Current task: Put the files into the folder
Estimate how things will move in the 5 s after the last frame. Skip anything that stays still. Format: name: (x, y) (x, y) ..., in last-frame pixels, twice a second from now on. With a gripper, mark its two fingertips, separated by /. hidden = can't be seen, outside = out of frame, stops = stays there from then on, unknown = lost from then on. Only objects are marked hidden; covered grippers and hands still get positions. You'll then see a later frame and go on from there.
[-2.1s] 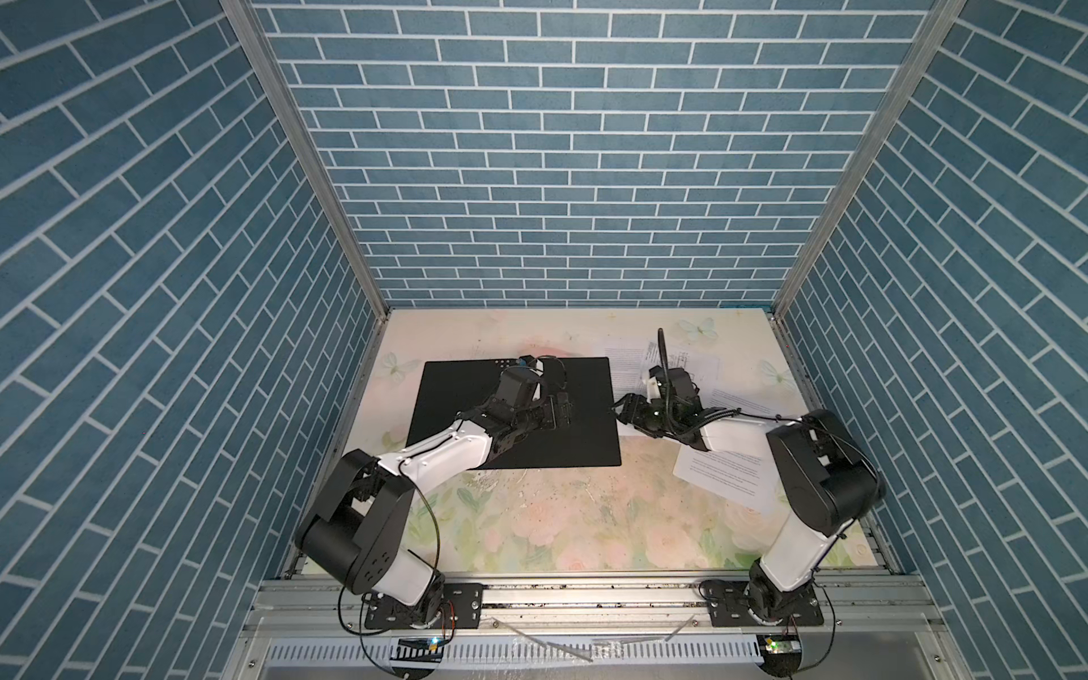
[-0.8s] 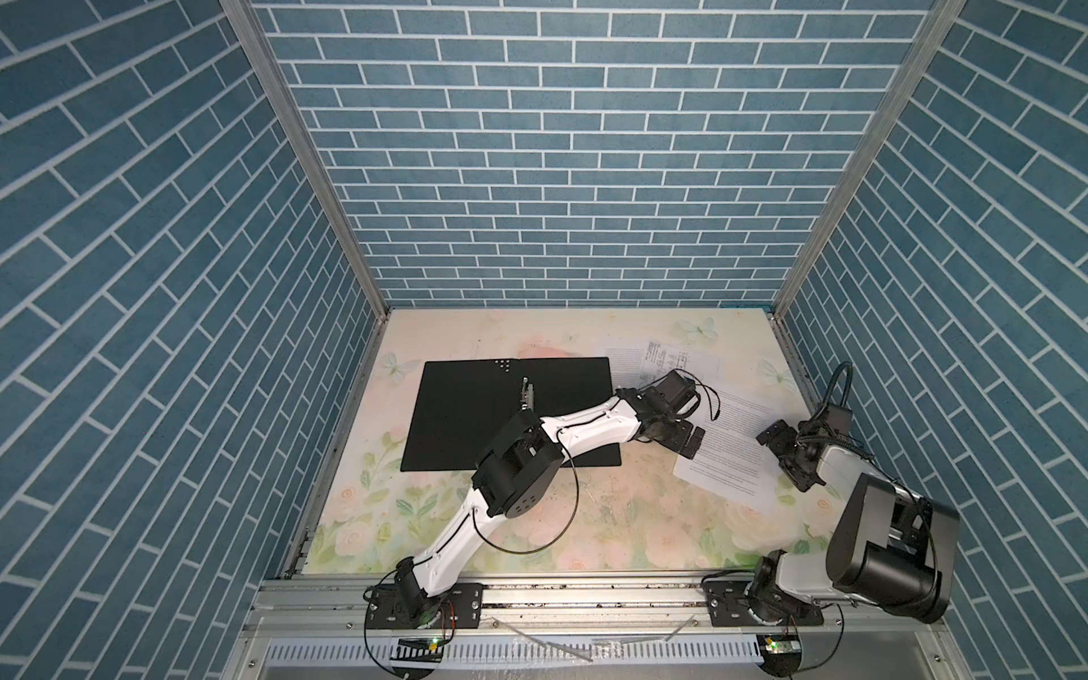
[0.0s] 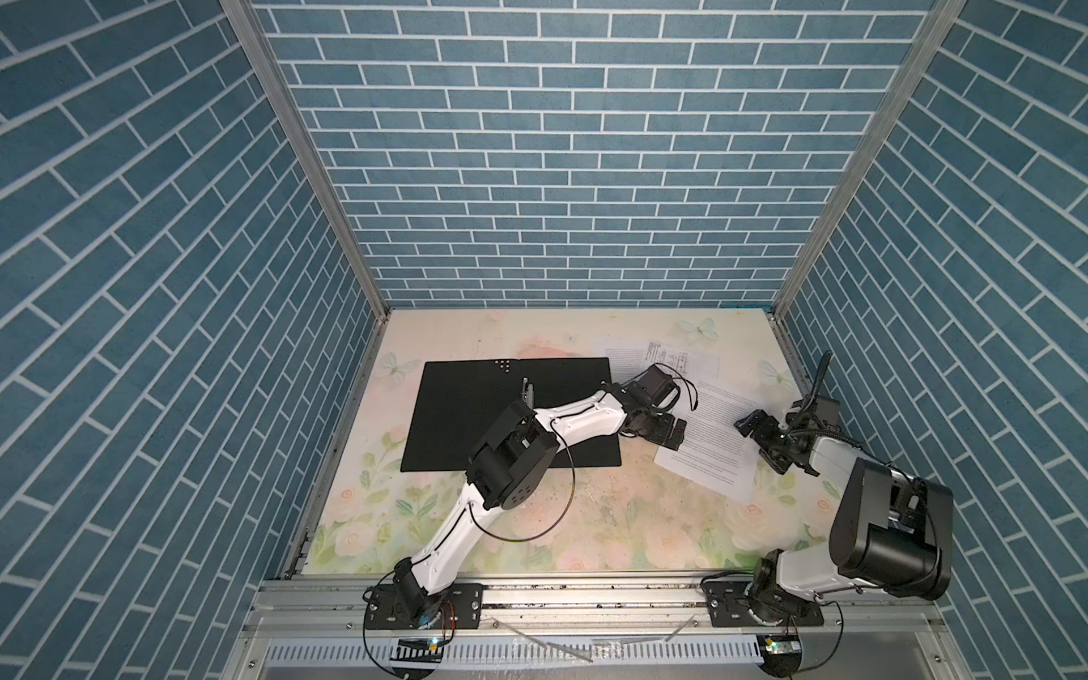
robot's left gripper: (645, 426)/(681, 439) (654, 420)/(692, 430) (661, 427)/(699, 436) (663, 431)/(700, 441) (664, 434)/(703, 442) (666, 435)/(703, 441) (671, 435)/(707, 438) (673, 435)/(709, 436) (658, 433)/(695, 439) (662, 444)/(689, 481) (695, 445)/(713, 490)
robot's right gripper: (736, 425)/(759, 450) (745, 432)/(771, 458) (747, 424)/(772, 449) (743, 421)/(766, 445) (738, 419)/(758, 442) (734, 419)/(752, 442) (729, 424)/(743, 444) stops

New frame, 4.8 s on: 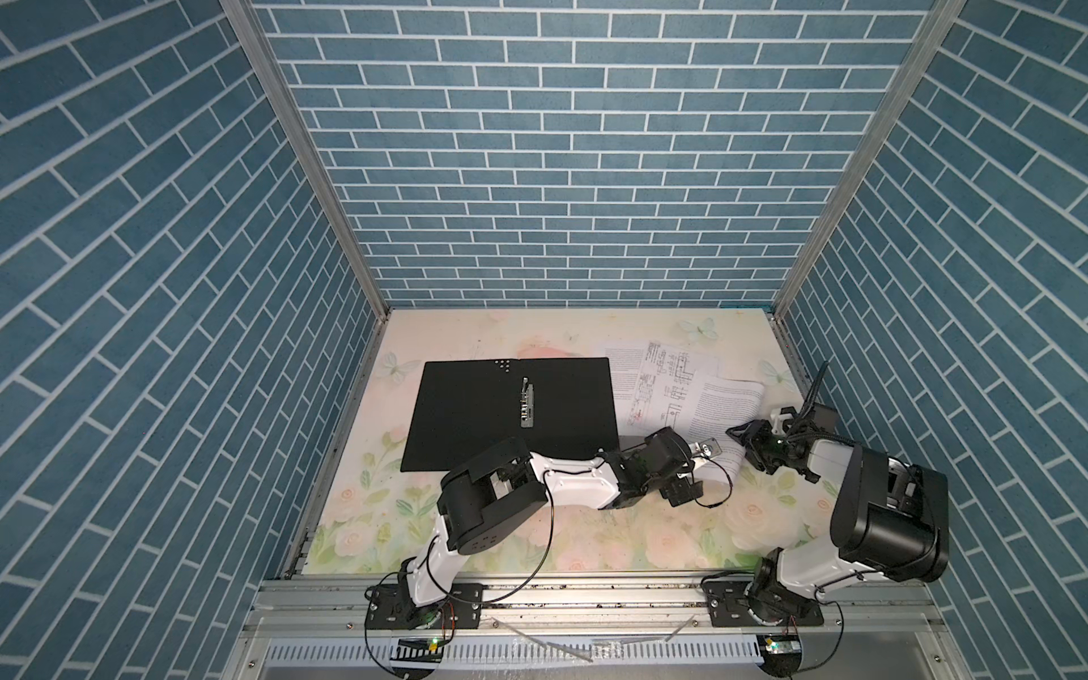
robot's left gripper: (679, 438)/(700, 481) (699, 455)/(713, 498) (700, 452)/(712, 488) (702, 456)/(710, 482) (702, 459)/(707, 474) (701, 459)/(704, 467) (702, 460)/(704, 465) (703, 458)/(706, 463) (705, 459)/(707, 463) (706, 459)/(710, 467) (677, 437)/(702, 474)
robot's right gripper: (727, 434)/(736, 448) (727, 434)/(736, 448) (727, 434)/(736, 449) (727, 434)/(736, 448) (727, 434)/(736, 449) (727, 435)/(736, 449) (727, 435)/(739, 456) (755, 436)/(767, 464) (754, 441)/(759, 456) (756, 447)/(757, 447) (766, 427)/(766, 428)

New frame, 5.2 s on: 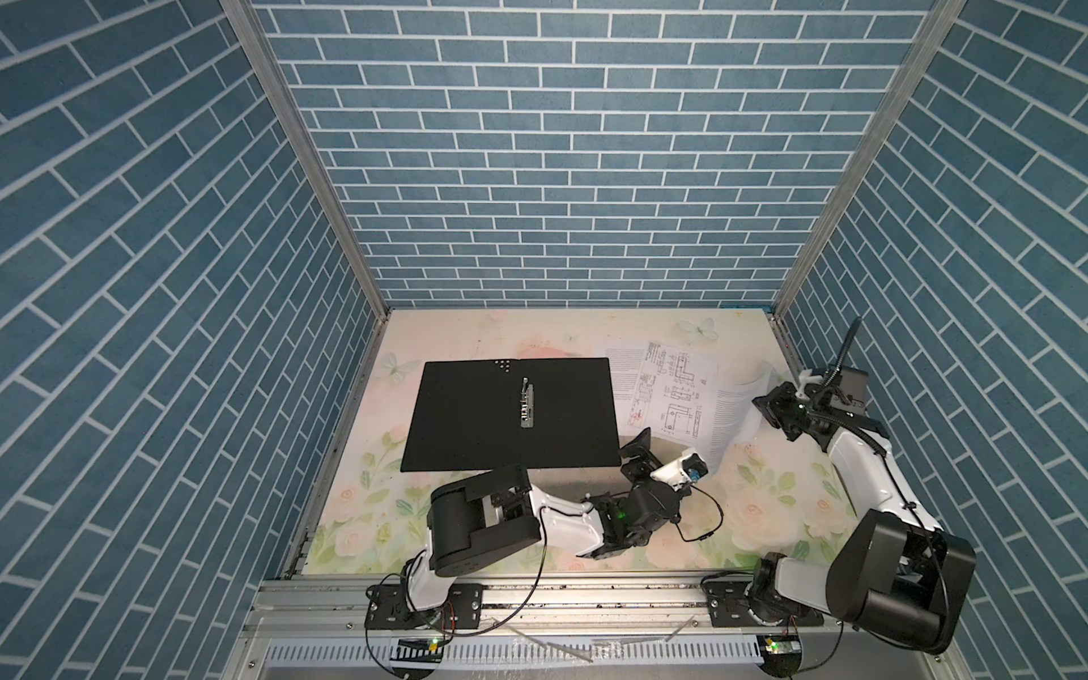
white sheet with printed text: (731, 420) (683, 374) (588, 337) (581, 403) (577, 406) (576, 401) stops
robot's left gripper: (649, 429)/(679, 461) (551, 402)/(594, 413) (474, 414)/(517, 406) (466, 433)/(507, 422) (471, 437)/(511, 428) (474, 440)/(514, 431) (478, 441)/(517, 431) (477, 447)/(517, 436) stops
robot's right gripper: (754, 400)/(754, 400) (664, 340)/(664, 340) (590, 308)/(590, 308) (613, 398)/(613, 399) (610, 394)/(610, 394) (606, 389)/(606, 389) (605, 385)/(605, 385) (604, 384)/(604, 384) (601, 382)/(601, 382) stops

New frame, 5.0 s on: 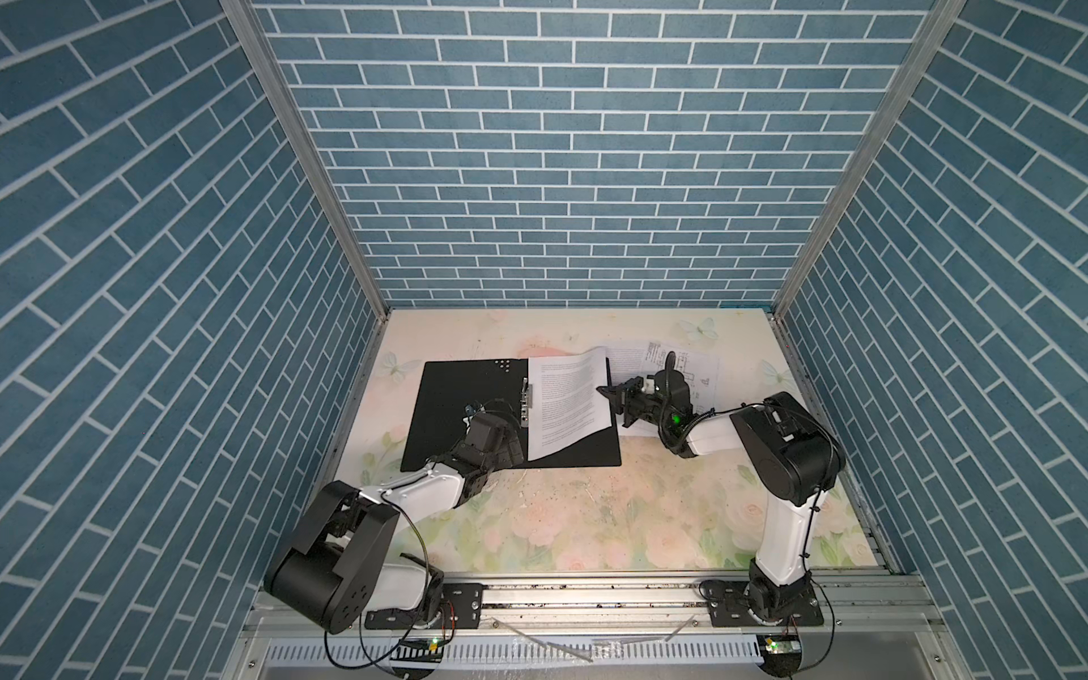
robot's left gripper: (474, 453)/(514, 442) (474, 453)/(514, 442) (474, 453)/(514, 441) (475, 453)/(514, 441) (475, 453)/(514, 441) (476, 452)/(515, 440) (476, 452)/(515, 440) (491, 426)/(532, 419) (569, 392)/(609, 396) (625, 399)/(662, 408) (625, 402)/(663, 412)
robot's right gripper: (597, 388)/(597, 389) (598, 396)/(598, 396) (598, 396)/(598, 398) (598, 400)/(600, 411) (601, 404)/(607, 419) (598, 400)/(606, 414) (604, 402)/(616, 419) (630, 384)/(654, 401) (693, 401)/(723, 424) (719, 407)/(747, 433) (709, 410)/(734, 435)

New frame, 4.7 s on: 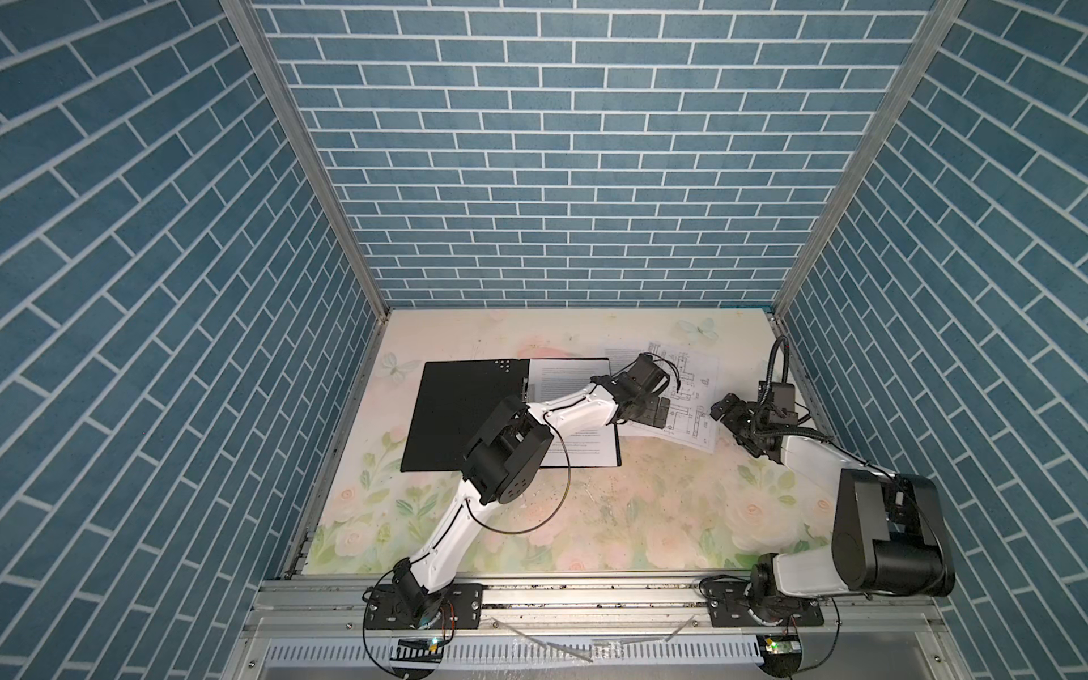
white sheet with technical drawings: (677, 393) (677, 393) (678, 393) (691, 399) (702, 404) (697, 399) (696, 398) (695, 398) (695, 398) (678, 389) (673, 388)
robot's left gripper: (624, 402)/(662, 412) (626, 405)/(663, 415) (630, 407)/(667, 417) (651, 420)/(688, 432) (656, 425)/(693, 438) (661, 426)/(698, 438) (663, 426)/(699, 439) (654, 426)/(689, 445) (675, 426)/(698, 464) (681, 416)/(696, 449) (676, 416)/(695, 451)
robot's right gripper: (714, 407)/(740, 432) (707, 408)/(731, 432) (702, 408)/(722, 430) (707, 430)/(729, 454) (711, 436)/(733, 461) (706, 427)/(724, 451) stops

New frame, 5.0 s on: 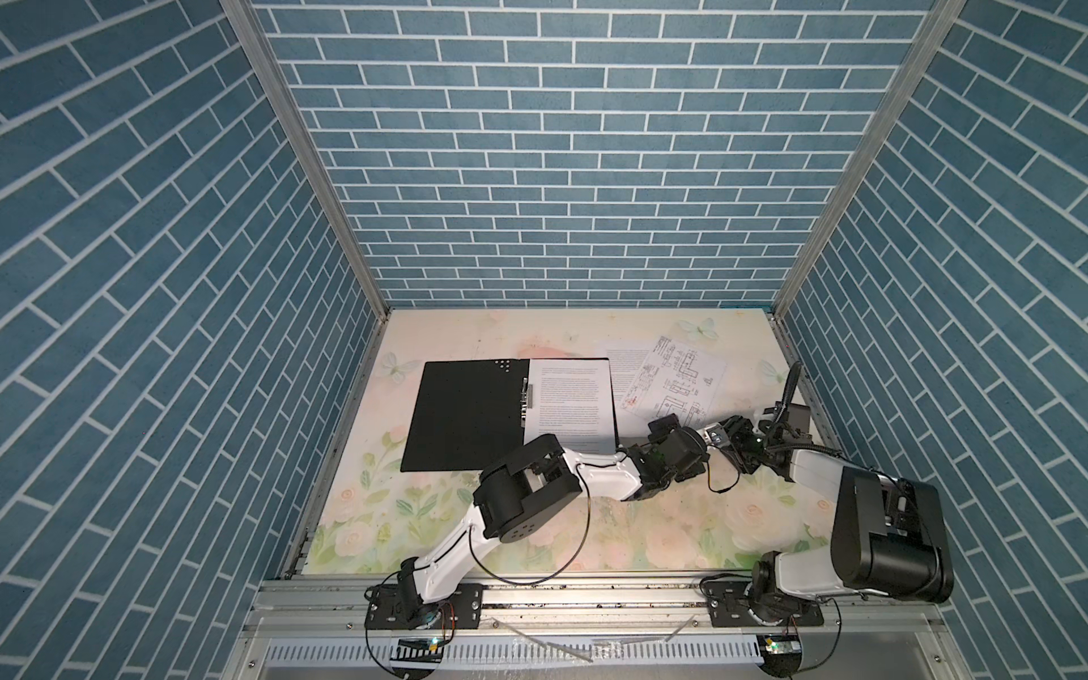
robot's left gripper: (676, 416)/(695, 451) (664, 362)/(696, 393) (636, 356)/(667, 375) (631, 369)/(663, 382) (634, 380)/(665, 393) (642, 398)/(673, 413) (647, 407)/(679, 423) (642, 367)/(676, 382) (632, 381)/(664, 394) (635, 383)/(666, 394) (642, 388)/(673, 399)
robot's right gripper: (710, 428)/(722, 448) (715, 417)/(732, 443) (716, 405)/(733, 431) (705, 393)/(722, 416) (704, 394)/(721, 417) (701, 402)/(718, 424) (697, 409)/(715, 431) (710, 398)/(734, 423) (712, 376)/(737, 397) (703, 368)/(725, 387) (694, 369)/(715, 388)

